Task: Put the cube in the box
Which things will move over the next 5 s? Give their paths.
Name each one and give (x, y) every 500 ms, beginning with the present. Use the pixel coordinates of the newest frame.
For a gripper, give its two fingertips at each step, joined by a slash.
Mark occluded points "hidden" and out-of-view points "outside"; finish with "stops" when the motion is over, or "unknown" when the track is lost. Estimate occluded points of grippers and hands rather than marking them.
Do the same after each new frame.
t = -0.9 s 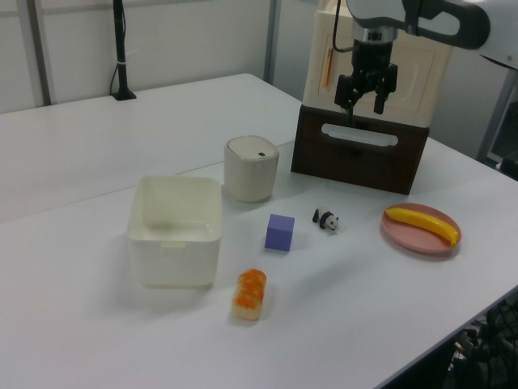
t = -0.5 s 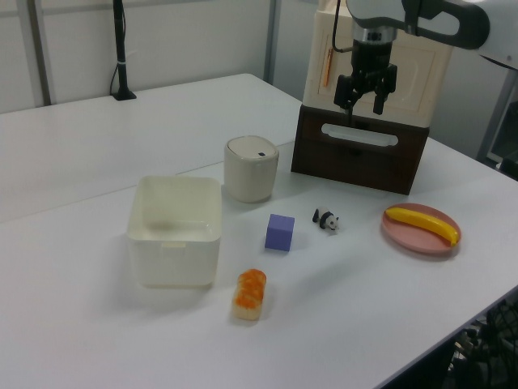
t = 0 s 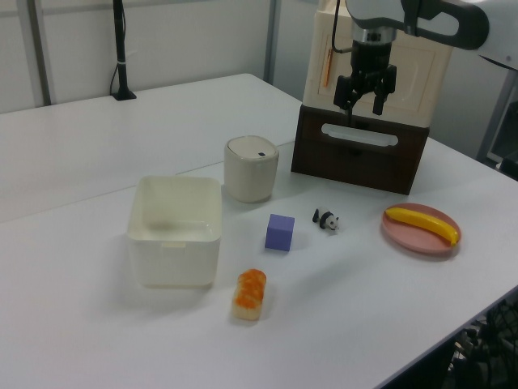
purple cube: (280, 233) (280, 233) (280, 233) (280, 233) (280, 233) (280, 233) (280, 233) (284, 218) (278, 174) (233, 170) (200, 208)
gripper: (377, 114)/(348, 124) (376, 115)/(347, 124) (366, 126)/(345, 137) (335, 150)/(325, 166) (305, 187)/(298, 205) (297, 206)/(291, 225) (291, 218)/(285, 239) (289, 215)/(284, 229) (293, 171)/(286, 182) (248, 159)/(237, 169) (222, 182)/(203, 195)

